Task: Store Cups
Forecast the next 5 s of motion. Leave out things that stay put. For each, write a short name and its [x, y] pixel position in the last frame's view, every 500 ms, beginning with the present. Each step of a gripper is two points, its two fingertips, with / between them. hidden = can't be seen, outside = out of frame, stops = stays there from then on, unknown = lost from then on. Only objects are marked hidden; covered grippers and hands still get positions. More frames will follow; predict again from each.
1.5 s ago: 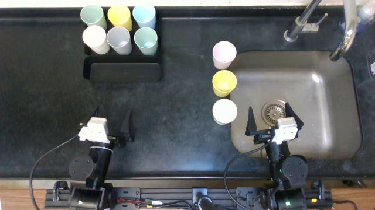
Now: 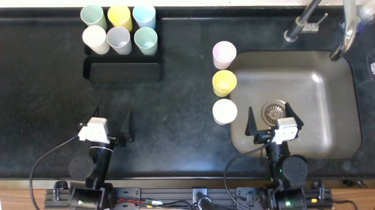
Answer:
pink cup: [224, 55] [224, 55] [224, 55] [224, 55] [224, 55] [167, 42] [110, 29] [75, 37] [88, 57] [91, 59] [92, 61]
left gripper: [98, 107]/[130, 110] [128, 69]/[146, 81] [159, 32]/[161, 52] [190, 32]/[190, 49] [220, 42]/[221, 52] [162, 33]/[163, 41] [103, 25]/[104, 30] [66, 35]/[67, 38] [80, 54]/[81, 57] [92, 48]/[93, 54] [115, 30]/[115, 44]

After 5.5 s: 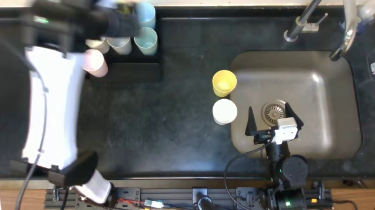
yellow cup: [224, 83] [224, 83] [224, 83] [223, 81] [205, 52] [110, 45] [109, 57] [115, 60] [118, 63] stops
left gripper: [136, 13]/[135, 34] [195, 46]/[193, 64] [223, 68]/[221, 80] [222, 72]/[220, 77] [202, 44]/[200, 47] [108, 41]/[107, 44] [107, 53]/[106, 56] [114, 56]/[113, 59] [118, 57]/[116, 62] [120, 48]/[111, 68] [106, 23]/[95, 58]

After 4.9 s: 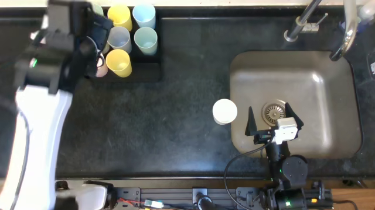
left gripper: [112, 25]/[95, 63] [63, 16]/[93, 28] [53, 59]/[101, 66] [77, 89]/[118, 93] [90, 103]/[126, 106] [95, 105]/[128, 109] stops
right gripper: [250, 106]/[287, 103] [250, 106]/[287, 103] [250, 106]/[287, 103] [250, 106]/[287, 103] [250, 106]/[287, 103] [250, 106]/[287, 103] [250, 106]/[287, 103] [250, 106]/[287, 103] [250, 106]/[287, 103] [257, 96]/[298, 92] [250, 95]/[291, 91]

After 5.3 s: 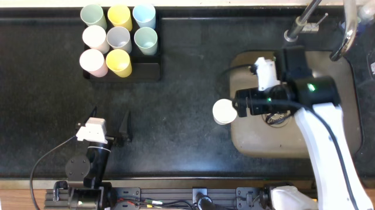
white cup: [224, 111] [224, 111] [224, 111] [226, 109] [216, 88] [169, 57] [154, 63] [151, 64] [150, 64] [148, 63] [147, 63]
right gripper: [234, 102]/[271, 98] [227, 109]/[255, 104] [230, 107]/[246, 104] [232, 106]/[236, 104] [224, 87]/[228, 86] [179, 58]/[183, 56] [161, 62]/[164, 60] [158, 62]/[161, 60] [156, 62]/[159, 60] [153, 63]/[162, 58] [186, 54]/[210, 48]

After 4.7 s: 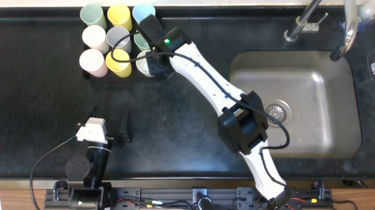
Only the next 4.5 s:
right gripper: [151, 63]/[164, 57] [210, 48]/[241, 42] [245, 50]/[286, 44] [245, 76]/[283, 71] [245, 103]/[280, 98] [245, 108]/[279, 103] stops

